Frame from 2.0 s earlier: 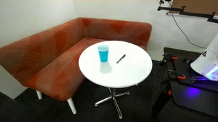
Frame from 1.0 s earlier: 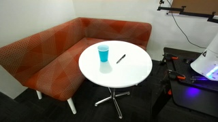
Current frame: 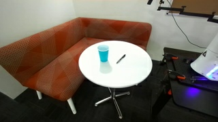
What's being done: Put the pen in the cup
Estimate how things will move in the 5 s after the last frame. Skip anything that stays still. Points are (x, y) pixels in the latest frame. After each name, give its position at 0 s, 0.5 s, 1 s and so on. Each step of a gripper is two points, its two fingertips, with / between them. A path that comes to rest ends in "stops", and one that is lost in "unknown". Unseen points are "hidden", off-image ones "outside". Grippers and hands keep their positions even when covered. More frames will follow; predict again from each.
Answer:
gripper: outside/(148, 4) (134, 9)/(145, 14) (125, 16)/(137, 21) (122, 21)/(134, 26) (122, 24)/(134, 28) (123, 33)/(134, 37) (121, 39)/(132, 43) (121, 46)/(131, 50) (122, 50)/(132, 54) (120, 51)/(129, 55) (116, 51)/(126, 55)

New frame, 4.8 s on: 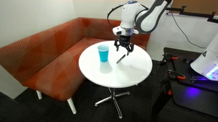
black pen: (121, 59) (121, 59) (121, 59) (121, 59) (121, 59) (121, 59) (120, 58) (119, 56) (118, 52) (117, 49) (115, 46)
gripper: (118, 51)/(127, 55) (115, 52)/(125, 56) (115, 54)/(124, 58) (115, 55)/(125, 59) (115, 57)/(124, 60) (116, 58)/(123, 61) (117, 59)/(119, 60) (117, 58)/(119, 58) (117, 53)/(118, 53) (114, 51)/(115, 51) (111, 48)/(113, 48)

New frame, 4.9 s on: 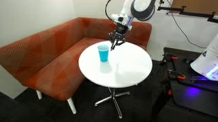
black pen: (114, 46) (115, 44) (115, 42) (114, 40) (115, 37) (117, 38) (115, 35) (110, 32) (105, 30) (100, 28) (101, 30)
gripper: (112, 48)/(113, 49) (113, 46)/(114, 47) (114, 46)/(115, 47) (112, 43)/(113, 44) (112, 41)/(113, 41) (116, 40)/(118, 41) (114, 36)/(115, 37) (104, 31)/(106, 32) (99, 29)/(100, 30) stops

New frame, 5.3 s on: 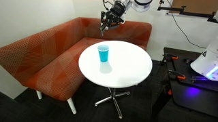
black pen: (102, 31) (104, 34) (105, 37) (105, 40) (104, 43) (103, 45) (103, 46) (103, 51) (104, 55) stops
gripper: (100, 30)/(102, 31) (103, 33)/(104, 34) (104, 36)/(105, 37) (104, 40)/(105, 40) (103, 41)/(104, 42) (102, 43)/(103, 43) (101, 44)/(102, 45) (100, 45)/(102, 46) (98, 44)/(105, 47) (96, 41)/(107, 45) (96, 37)/(108, 43)

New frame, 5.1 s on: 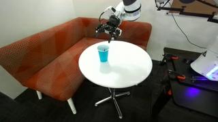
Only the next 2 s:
gripper: (96, 37)/(108, 43) (99, 34)/(111, 40) (102, 30)/(115, 37) (103, 29)/(117, 35) (103, 29)/(117, 36)

